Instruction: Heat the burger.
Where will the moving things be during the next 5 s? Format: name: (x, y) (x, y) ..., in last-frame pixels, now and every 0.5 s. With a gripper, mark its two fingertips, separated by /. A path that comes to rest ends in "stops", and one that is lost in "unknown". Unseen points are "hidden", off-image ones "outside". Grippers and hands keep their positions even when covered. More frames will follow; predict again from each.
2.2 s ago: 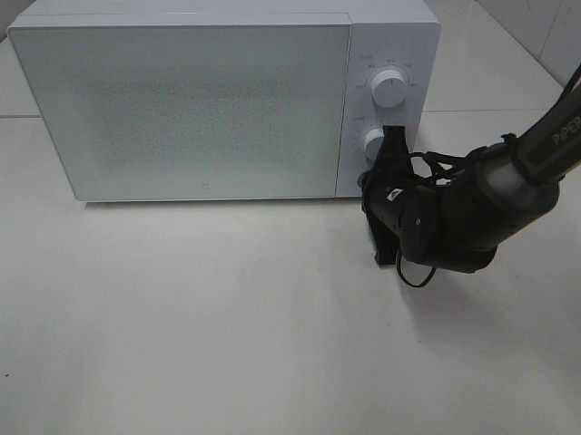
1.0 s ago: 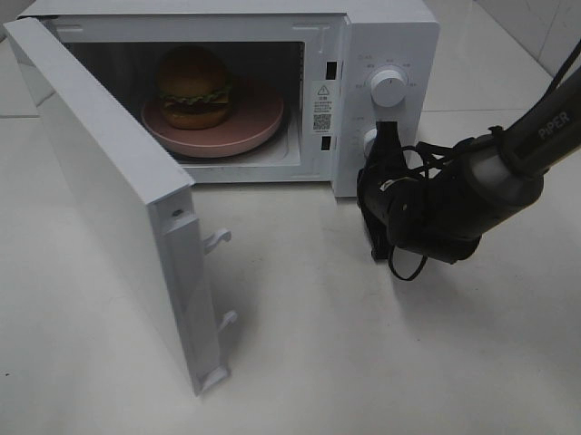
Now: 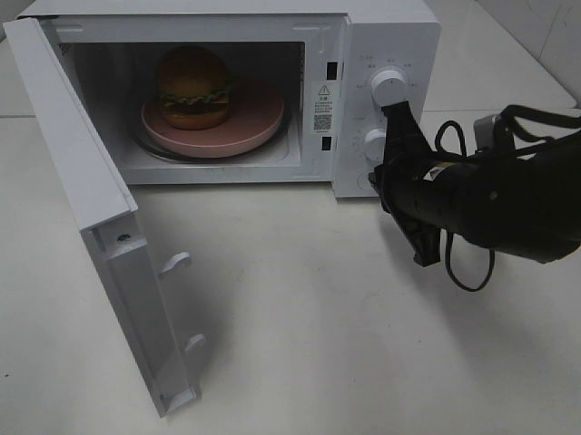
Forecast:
right gripper: (369, 176)/(372, 180) (357, 212)/(361, 216) (362, 261)/(368, 264) (388, 259)/(410, 274) (407, 237)/(428, 227) (400, 236)/(433, 225) (384, 232)/(425, 219) (333, 213)/(370, 202) (282, 193)/(315, 185) (246, 181)/(281, 171) (229, 174)/(263, 159)

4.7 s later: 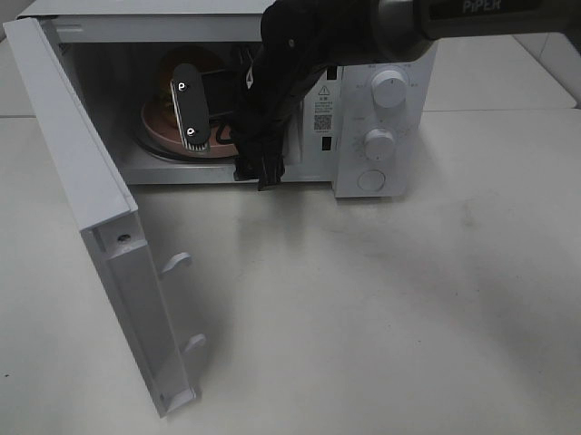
pink plate: (213, 116) (213, 116) (213, 116) (213, 116) (214, 115) (218, 112) (223, 120) (220, 132) (214, 133) (222, 149) (260, 169)
burger: (193, 88) (193, 88) (193, 88) (193, 88) (194, 87) (199, 85) (205, 93) (202, 103) (194, 101) (199, 117) (235, 134)
right gripper: (235, 178)/(272, 167) (225, 172)/(256, 154) (221, 160)/(247, 143) (232, 145)/(241, 148) (234, 144)/(241, 147) (238, 139)/(245, 143) (247, 146)/(254, 150) (255, 154)/(261, 159) (261, 154)/(268, 160) (281, 169)/(287, 175) (324, 189)/(330, 197)

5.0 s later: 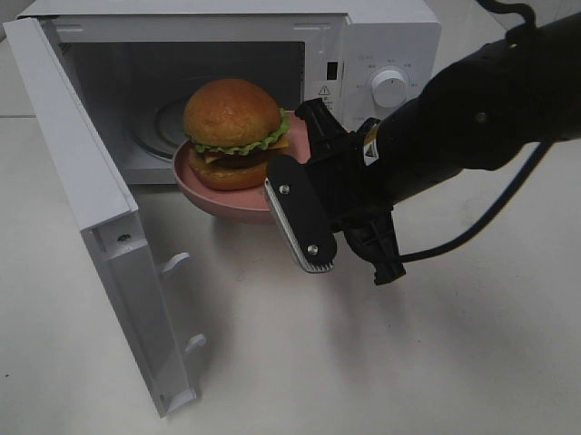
pink plate: (260, 169) (301, 176) (371, 182) (440, 189) (509, 196) (569, 187) hidden hidden hidden hidden (579, 304)
burger: (235, 134) (279, 135) (345, 135) (411, 134) (477, 134) (564, 133) hidden hidden hidden hidden hidden
right gripper: (324, 189)/(330, 197) (375, 200)/(381, 209) (435, 223)/(442, 237) (496, 245)/(504, 265) (556, 267)/(565, 293) outside outside outside outside outside (563, 286)/(559, 304)

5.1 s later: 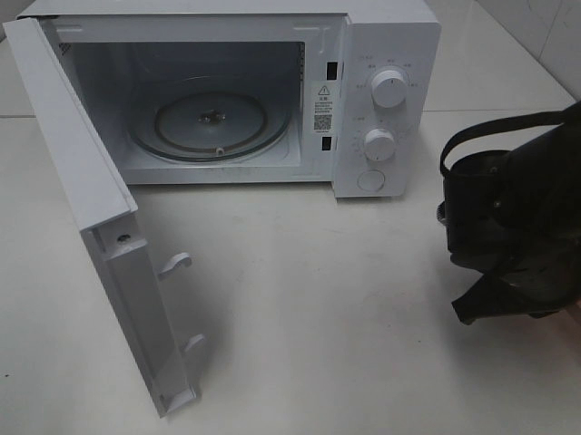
pink plate: (579, 304) (579, 316) (579, 312) (579, 308) stops
right gripper: (563, 286)/(559, 304) (552, 302)/(544, 319) (550, 299)/(526, 328) (544, 287)/(507, 318) (544, 286)/(503, 299) (550, 295)/(515, 284) outside outside outside outside outside

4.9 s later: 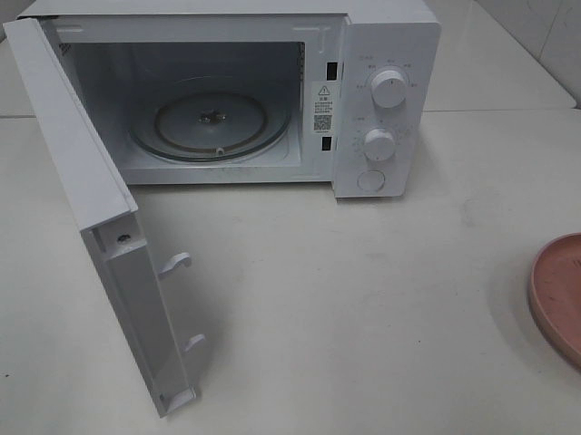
white microwave door: (96, 207) (96, 207) (96, 207) (96, 207) (96, 207) (96, 207) (96, 207) (123, 189) (172, 152) (185, 131) (187, 123)
left gripper: outside outside outside outside outside outside outside (86, 174)/(93, 183) (163, 149)/(171, 156) (201, 119)/(209, 125) (229, 110)/(237, 115)

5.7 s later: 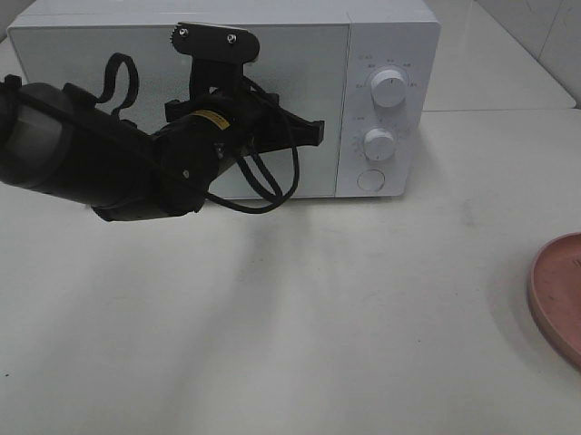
left gripper: (268, 97)/(276, 101) (275, 119)/(283, 124) (277, 148)/(286, 154) (258, 242)/(269, 233) (94, 262)/(109, 247) outside outside outside outside outside outside

